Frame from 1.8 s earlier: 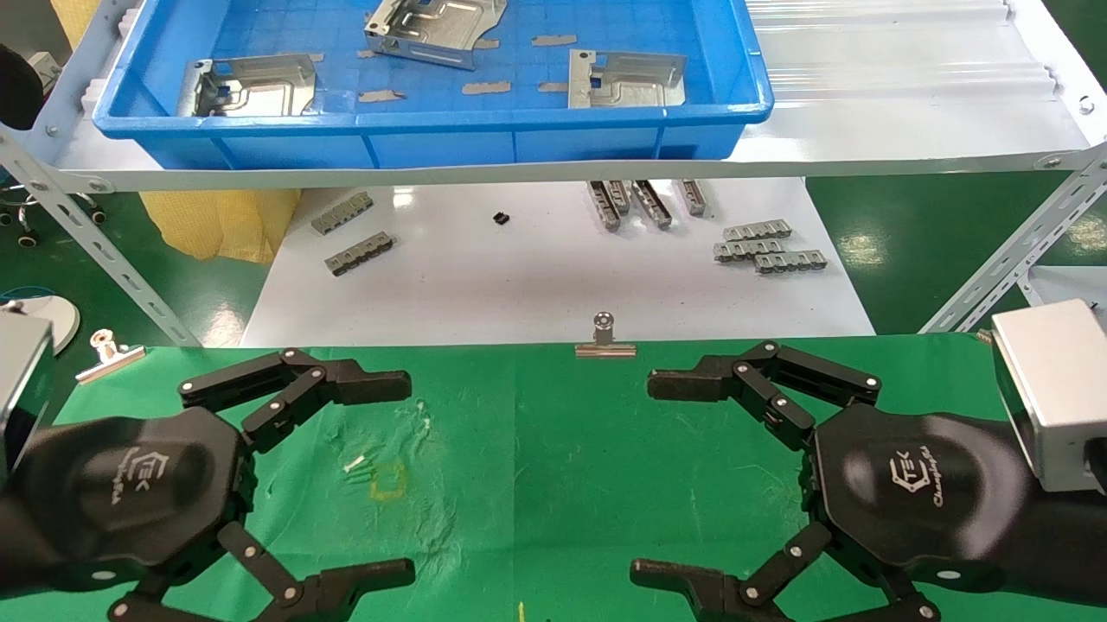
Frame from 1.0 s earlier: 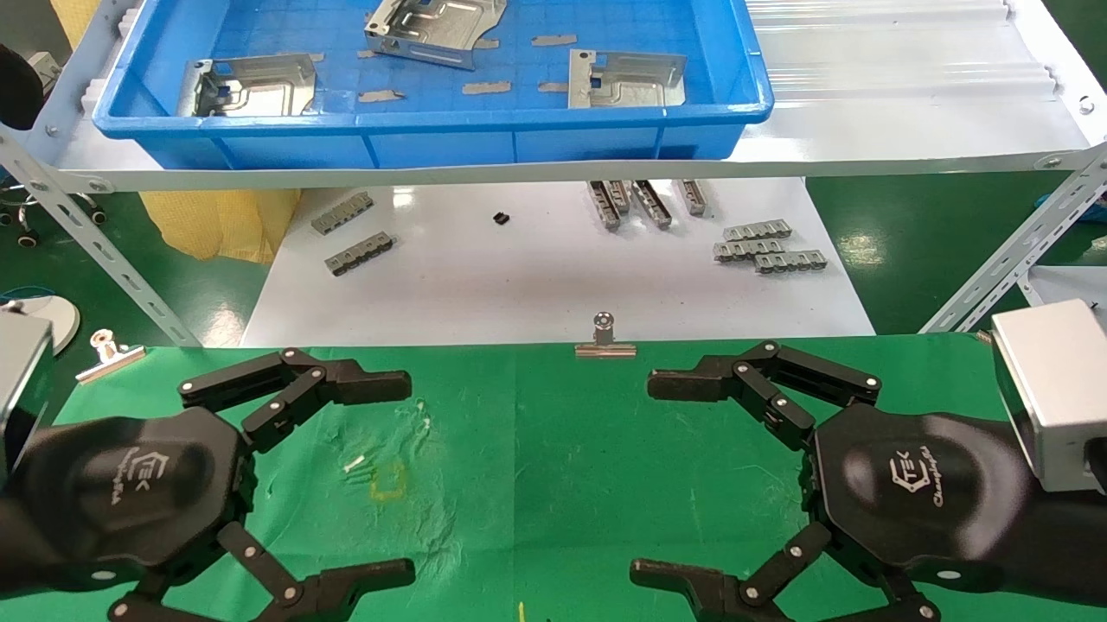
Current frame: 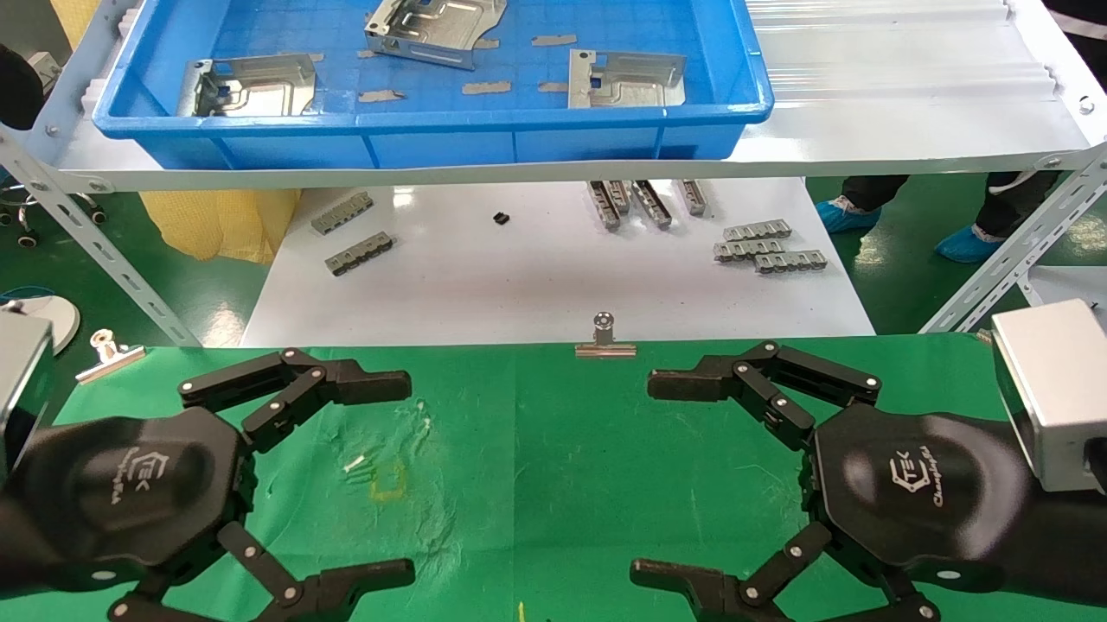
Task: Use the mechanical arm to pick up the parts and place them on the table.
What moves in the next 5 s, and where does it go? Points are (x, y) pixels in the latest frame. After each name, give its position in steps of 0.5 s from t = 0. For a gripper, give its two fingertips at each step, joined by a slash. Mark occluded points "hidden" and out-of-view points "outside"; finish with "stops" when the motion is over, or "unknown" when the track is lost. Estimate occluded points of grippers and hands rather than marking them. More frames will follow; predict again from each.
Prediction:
stamped silver metal bracket: (436, 22) (436, 22) (436, 22) (436, 22) (436, 22) (436, 22) (436, 22) (436, 22) (436, 22) (469, 43) (464, 35)
robot's left gripper: (407, 552)/(405, 400) (407, 552)/(405, 400) (407, 552)/(405, 400) (407, 552)/(405, 400) (407, 552)/(405, 400) (412, 495)/(403, 355) (457, 115)/(408, 48) outside (451, 18)/outside (462, 35)/(420, 17) (441, 9)/(424, 2)
robot's right gripper: (701, 548)/(701, 401) (701, 548)/(701, 401) (700, 546)/(700, 402) (688, 527)/(689, 413) (674, 491)/(675, 440) (671, 470)/(671, 458) (671, 468)/(671, 460) (671, 468)/(671, 460) (671, 469)/(671, 459) (674, 490)/(675, 441) (686, 524)/(688, 416)

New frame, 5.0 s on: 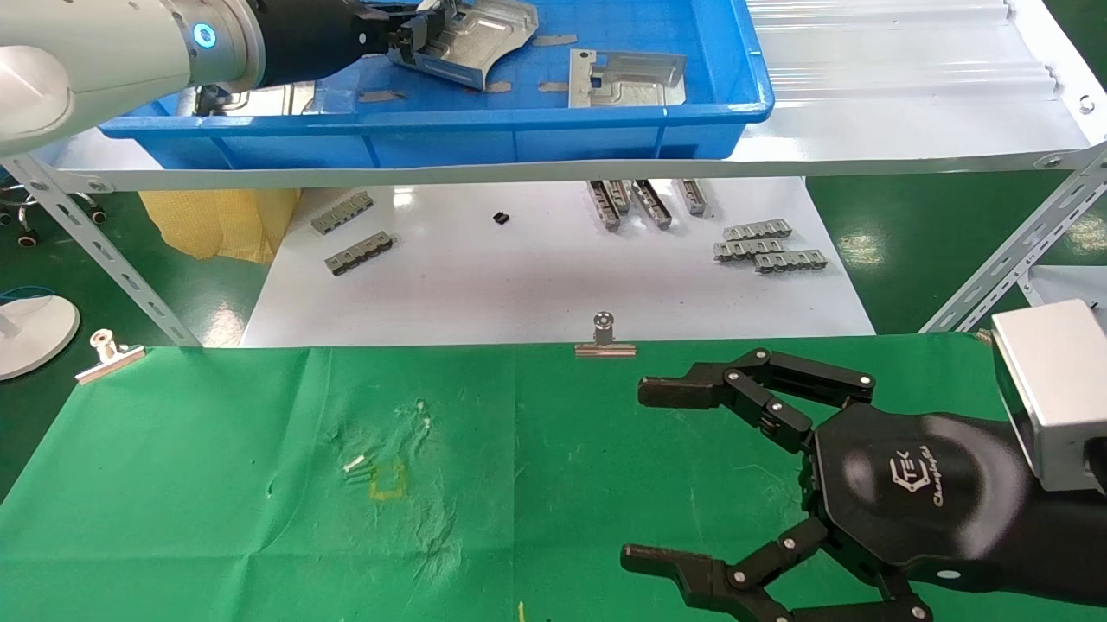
stamped silver metal bracket: (464, 35) (429, 10) (381, 90) (357, 342) (368, 478) (386, 483) stops
robot's left gripper: (441, 9)/(424, 2) outside outside (361, 300)/(359, 286) (383, 427)/(384, 415) (390, 437)/(390, 420) (376, 443)/(369, 403) (378, 445)/(365, 378) (386, 432)/(369, 350) (395, 435)/(377, 340) (402, 483)/(392, 362)
robot's right gripper: (686, 524)/(688, 416) (700, 545)/(699, 403) stops

